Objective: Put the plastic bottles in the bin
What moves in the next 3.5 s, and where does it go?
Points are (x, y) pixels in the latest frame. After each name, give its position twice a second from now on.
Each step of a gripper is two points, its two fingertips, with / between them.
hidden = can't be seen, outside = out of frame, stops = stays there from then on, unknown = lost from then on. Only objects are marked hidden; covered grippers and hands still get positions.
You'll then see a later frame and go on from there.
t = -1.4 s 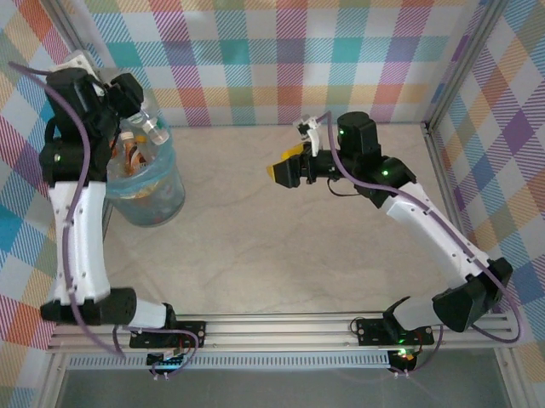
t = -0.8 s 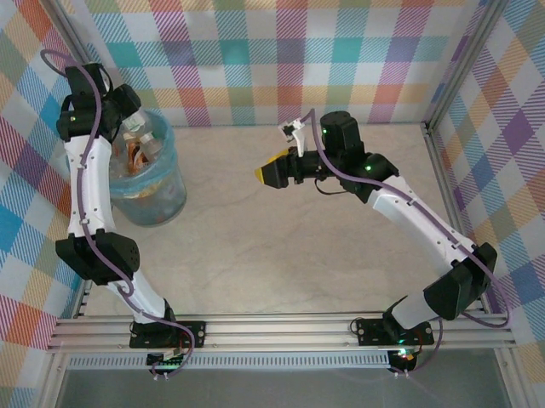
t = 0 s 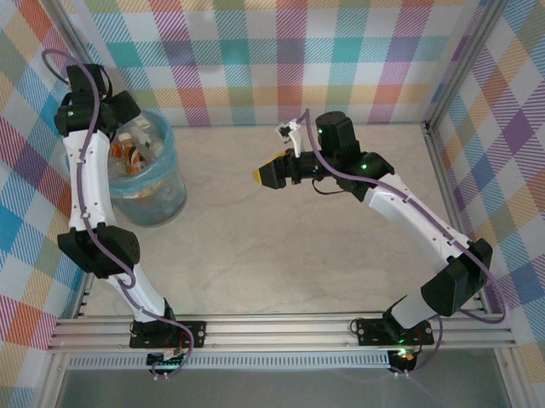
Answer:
robot's left gripper: (101, 123)/(126, 108) (114, 118)/(133, 107) (141, 176)/(166, 175) (173, 223)/(195, 222) (169, 217)/(190, 214) (187, 201)/(208, 203) (179, 204)/(206, 203) (177, 204)/(205, 203)
robot's right gripper: (254, 175)/(265, 167) (257, 176)/(270, 168) (330, 149)/(358, 148) (351, 205)/(380, 201) (357, 204)/(383, 201) (354, 201)/(381, 198) (361, 194)/(388, 194) (361, 195)/(389, 195)

